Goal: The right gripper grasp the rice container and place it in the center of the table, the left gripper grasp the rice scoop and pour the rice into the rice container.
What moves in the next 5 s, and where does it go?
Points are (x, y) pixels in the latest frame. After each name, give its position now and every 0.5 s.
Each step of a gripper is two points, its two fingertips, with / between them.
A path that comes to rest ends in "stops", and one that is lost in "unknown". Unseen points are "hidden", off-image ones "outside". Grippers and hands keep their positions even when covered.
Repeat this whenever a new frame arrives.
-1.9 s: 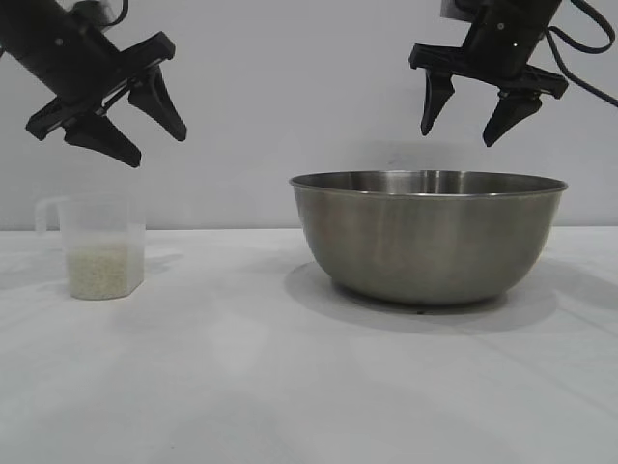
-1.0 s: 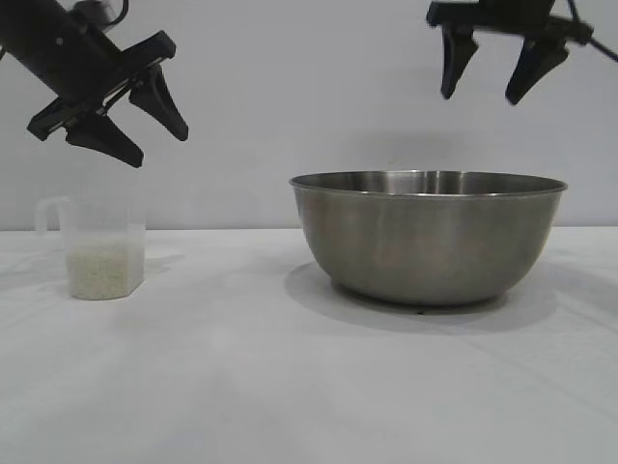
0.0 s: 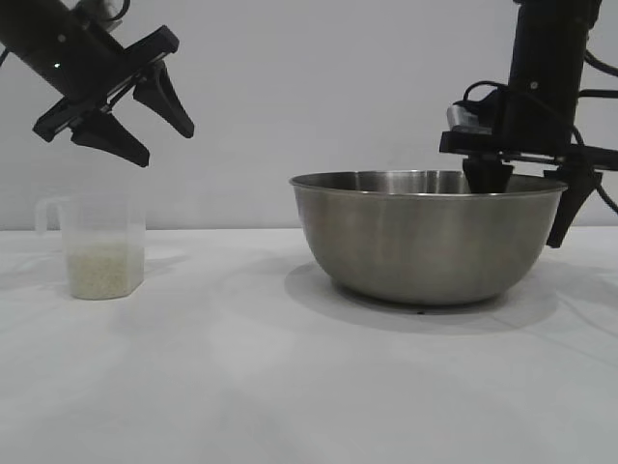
stainless steel bowl: (428, 235) (401, 230) (332, 231) (317, 240) stops
left gripper: (146, 162)/(190, 133) (147, 162)/(191, 133) (147, 162)/(191, 133) (147, 162)/(191, 133) (148, 162)/(192, 133) (149, 162)/(194, 133) (150, 162)/(194, 133) (148, 164)/(193, 135) (150, 165)/(195, 135) (154, 164)/(198, 133) (88, 59)/(128, 40)
right gripper: (489, 240)/(553, 246) (499, 217)/(516, 219) (434, 206)/(454, 208) (408, 221)/(445, 226) (427, 140)/(497, 138) outside outside outside outside outside outside

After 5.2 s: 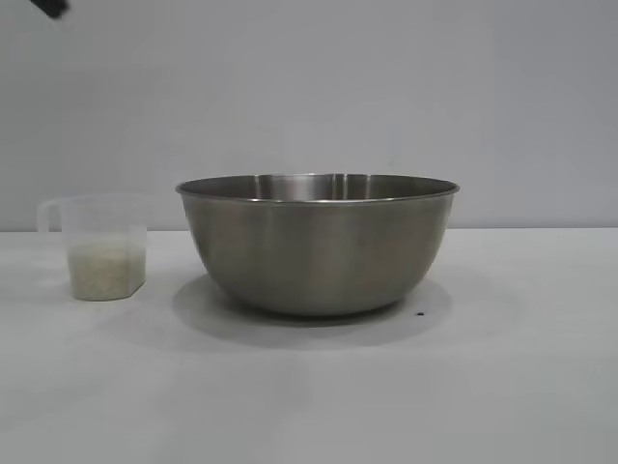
clear plastic measuring cup: (100, 246) (100, 246) (100, 246) (100, 246) (100, 246) (100, 246) (100, 246) (100, 246) (104, 246) (108, 239) (112, 219)
left gripper: (58, 13)/(97, 0) outside outside outside outside outside outside (41, 224)/(38, 186) (70, 223)/(67, 203) (94, 211)/(86, 206) (105, 189)/(98, 185)

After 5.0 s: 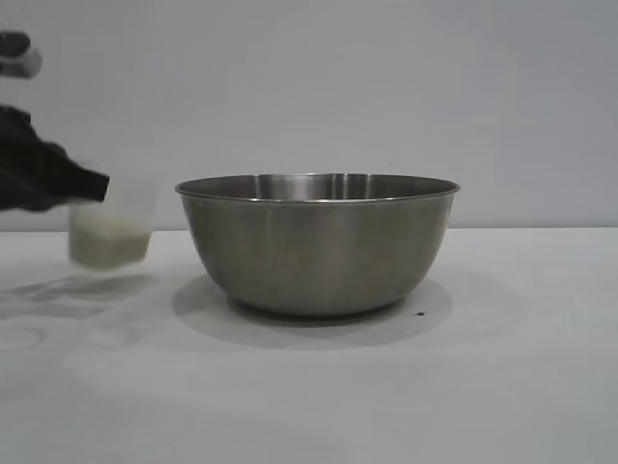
clear plastic measuring cup: (112, 218) (160, 83) (220, 53) (273, 58) (290, 70) (293, 79) (301, 78) (311, 78) (313, 78) (313, 70) (288, 45)
left gripper: (106, 188)/(99, 184) (146, 69)/(151, 45) (214, 29)/(225, 5) (289, 3)/(293, 0) (327, 23)/(329, 10) (334, 35)/(338, 22) (344, 33)/(350, 19) (357, 31)/(363, 18) (360, 32)/(366, 19) (344, 22)/(350, 13) (299, 5)/(299, 1)

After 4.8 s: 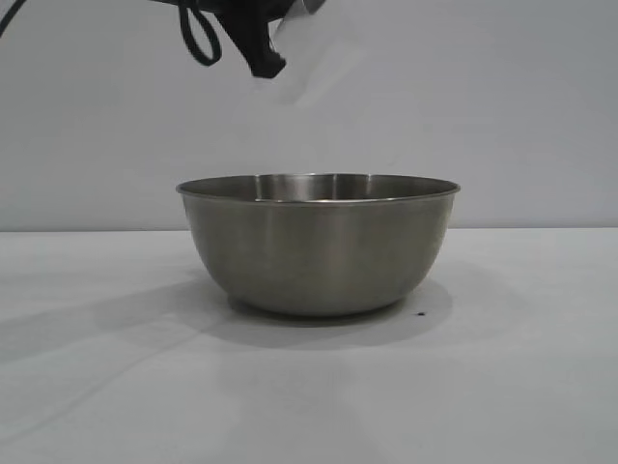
clear plastic measuring cup: (309, 54) (244, 28) (182, 81) (137, 158) (122, 240) stops
left gripper: (311, 3)/(315, 0) (271, 10)/(263, 3) (203, 55)/(197, 49) (157, 130)/(150, 124) (125, 218)/(117, 214) (115, 228)/(80, 207) outside outside outside outside outside

